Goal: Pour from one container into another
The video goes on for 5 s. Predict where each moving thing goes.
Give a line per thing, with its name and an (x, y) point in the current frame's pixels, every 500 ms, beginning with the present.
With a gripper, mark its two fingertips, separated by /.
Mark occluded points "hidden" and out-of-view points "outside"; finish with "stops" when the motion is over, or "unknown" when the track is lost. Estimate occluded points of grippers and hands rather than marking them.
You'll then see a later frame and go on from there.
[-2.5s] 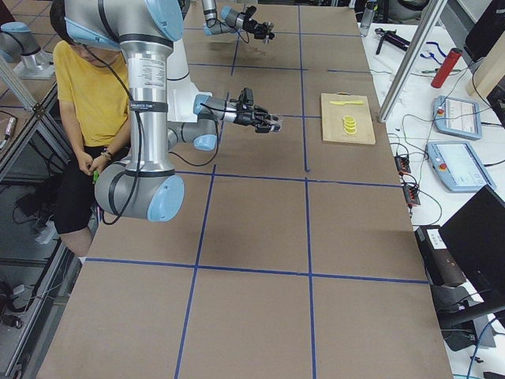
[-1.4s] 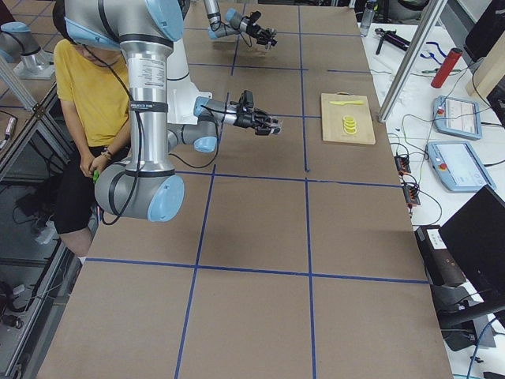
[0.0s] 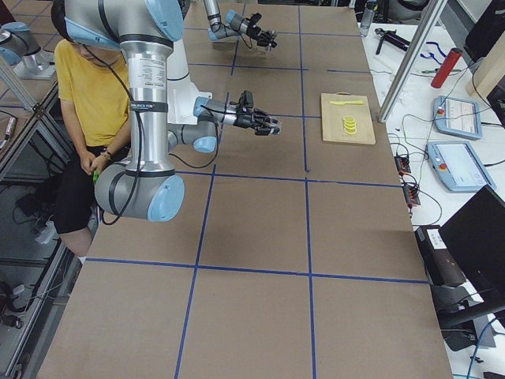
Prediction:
small clear glass cup: (275, 126) (275, 126) (275, 126) (275, 126) (275, 126) (275, 126) (274, 127) (274, 129) (273, 132) (273, 142) (273, 153)
robot's left gripper: (273, 50)/(271, 51) (273, 49)/(271, 52) (273, 49)/(271, 52) (274, 47)/(269, 53) (274, 45)/(268, 51) (274, 41)/(267, 48) (276, 33)/(269, 40) (293, 25)/(286, 33) (309, 16)/(304, 25) (309, 13)/(305, 21) (305, 13)/(302, 20)
robot's right gripper: (277, 124)/(279, 131) (277, 123)/(278, 131) (277, 123)/(278, 130) (277, 122)/(278, 130) (276, 122)/(278, 130) (276, 122)/(277, 130) (276, 122)/(277, 130) (275, 124)/(276, 132) (275, 129)/(276, 136) (275, 141)/(276, 149) (275, 152)/(275, 160)

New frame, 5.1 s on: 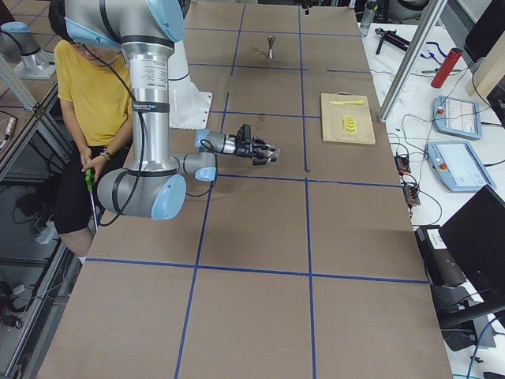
small clear glass cup: (273, 154) (273, 158) (272, 162) (272, 163) (272, 164) stops
robot's right gripper: (275, 153)/(275, 161) (274, 157)/(275, 166) (274, 160)/(275, 168) (274, 159)/(275, 168) (274, 160)/(274, 168) (274, 162)/(274, 170) (273, 160)/(274, 171) (272, 159)/(273, 172) (271, 158)/(272, 173) (268, 158)/(269, 175) (266, 152)/(268, 170)

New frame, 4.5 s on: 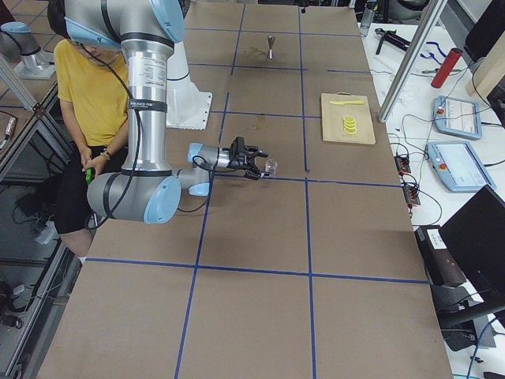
robot's left gripper: (302, 13)/(299, 18) (300, 12)/(297, 18) (299, 11)/(295, 17) (300, 10)/(294, 17) (297, 7)/(292, 14) (290, 3)/(287, 9) outside/(275, 4) outside/(270, 2) outside/(276, 1) stops
robot's right gripper: (268, 158)/(270, 175) (266, 152)/(268, 170) (269, 152)/(271, 171) (288, 166)/(291, 184) (304, 197)/(312, 218) (295, 232)/(303, 257) (282, 242)/(291, 269) (281, 245)/(292, 272) (269, 252)/(279, 279) (271, 250)/(277, 278) (267, 256)/(268, 284)

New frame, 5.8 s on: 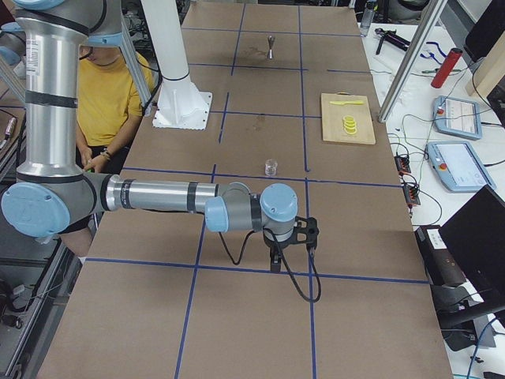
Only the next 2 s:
robot's right gripper: (276, 232)/(275, 259) (271, 228)/(269, 253) (268, 228)/(265, 254) (267, 226)/(264, 252) (268, 221)/(265, 247)

